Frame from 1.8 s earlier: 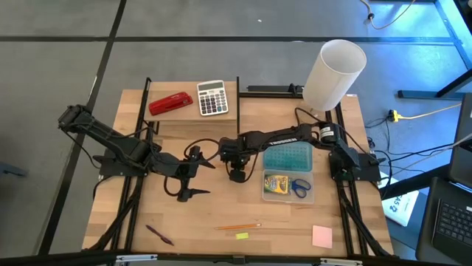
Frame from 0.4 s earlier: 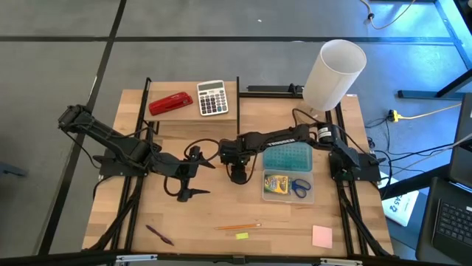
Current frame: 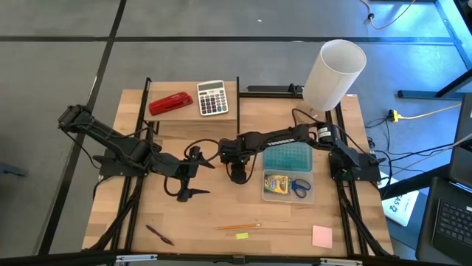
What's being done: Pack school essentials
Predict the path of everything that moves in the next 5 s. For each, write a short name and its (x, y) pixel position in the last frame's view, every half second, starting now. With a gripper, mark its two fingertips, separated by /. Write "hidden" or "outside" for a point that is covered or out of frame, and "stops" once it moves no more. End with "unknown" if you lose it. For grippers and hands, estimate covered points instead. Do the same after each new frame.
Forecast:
orange pencil: hidden hidden hidden hidden hidden (238, 162) (251, 161) (261, 160) hidden hidden hidden
robot's right gripper: (235, 170)/(235, 166) (234, 169)/(234, 168) (234, 169)/(234, 168) (235, 169)/(236, 168) (235, 167)/(235, 166) (237, 164)/(237, 163) (245, 163)/(246, 161) (264, 163)/(264, 162) (285, 170)/(285, 170) (282, 170)/(282, 170) (272, 162)/(272, 162)

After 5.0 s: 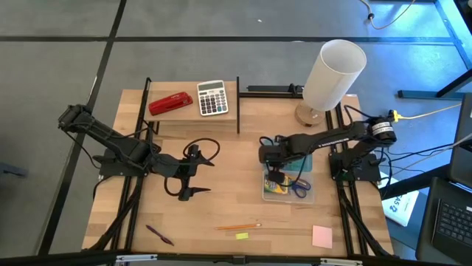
robot's left gripper: (214, 166)/(211, 189) (214, 166)/(211, 189) (214, 166)/(211, 189) (212, 170)/(210, 193) (205, 180)/(203, 201) (195, 191)/(189, 213) stops
robot's right gripper: (272, 162)/(272, 162) (272, 169)/(272, 169) (271, 172)/(271, 172) (266, 168)/(266, 167) (255, 169)/(255, 169) (260, 197)/(260, 196) (262, 215)/(262, 215) (260, 221)/(258, 213) (255, 228)/(252, 218) (252, 229)/(249, 221) (251, 229)/(249, 221)

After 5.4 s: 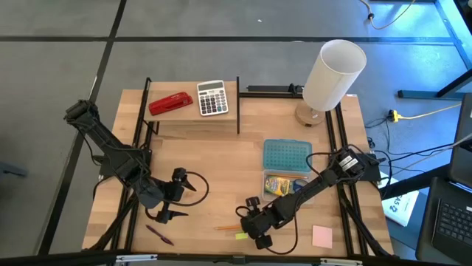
orange pencil: (238, 227) (238, 227) (239, 228) (238, 227) (238, 222) (242, 210) (252, 197) (267, 185) (284, 176) stops
robot's left gripper: (196, 192)/(188, 214) (196, 192)/(188, 214) (196, 192)/(188, 214) (196, 192)/(188, 214) (196, 192)/(188, 214) (196, 192)/(188, 214) (197, 189)/(190, 212) (201, 184)/(196, 207) (203, 180)/(199, 202) (210, 173)/(207, 196) (210, 173)/(207, 195)
robot's right gripper: (249, 228)/(248, 223) (248, 227)/(248, 225) (248, 226)/(247, 224) (247, 226)/(247, 224) (244, 223)/(244, 220) (249, 211)/(249, 209) (259, 200)/(259, 197) (273, 184)/(273, 182) (289, 179)/(289, 177) (295, 178)/(295, 176) (296, 177)/(296, 175)

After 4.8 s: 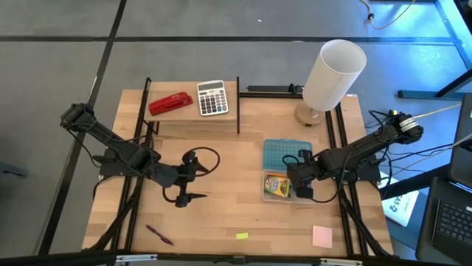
robot's left gripper: (210, 173)/(207, 195) (210, 173)/(207, 195) (210, 173)/(207, 195) (210, 173)/(207, 195) (210, 173)/(207, 196) (207, 183)/(201, 206) (206, 184)/(200, 207) (204, 186)/(198, 209) stops
robot's right gripper: (295, 178)/(295, 175) (296, 177)/(296, 175) (296, 177)/(296, 175) (296, 178)/(296, 174) (293, 179)/(294, 174) (274, 188)/(273, 181) (265, 216)/(262, 210) (259, 225)/(257, 219) (249, 235)/(244, 224) (246, 243)/(240, 232) (246, 240)/(241, 230)

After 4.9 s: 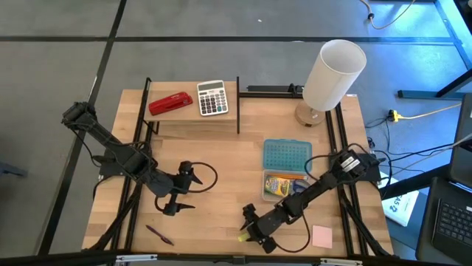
yellow eraser: (244, 237) (243, 238) (243, 238) (242, 237) (244, 227) (256, 213) (274, 199) (290, 188) (296, 184) stops
robot's right gripper: (246, 240)/(241, 230) (246, 240)/(242, 231) (245, 238)/(244, 234) (243, 238)/(242, 235) (246, 234)/(244, 231) (255, 216)/(254, 212) (274, 198)/(274, 194) (290, 187)/(291, 184) (299, 187)/(299, 184) stops

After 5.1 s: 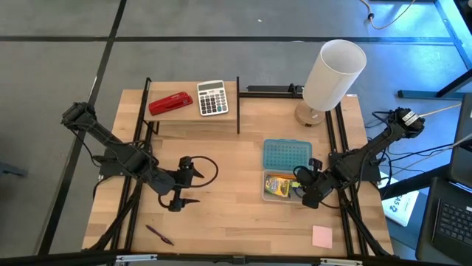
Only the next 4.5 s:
robot's left gripper: (204, 178)/(200, 201) (204, 179)/(200, 201) (191, 202)/(182, 223) (176, 218)/(166, 239) (169, 223)/(160, 243) stops
robot's right gripper: (299, 187)/(300, 183) (299, 188)/(300, 182) (297, 191)/(298, 184) (290, 192)/(291, 185) (284, 185)/(285, 177) stops

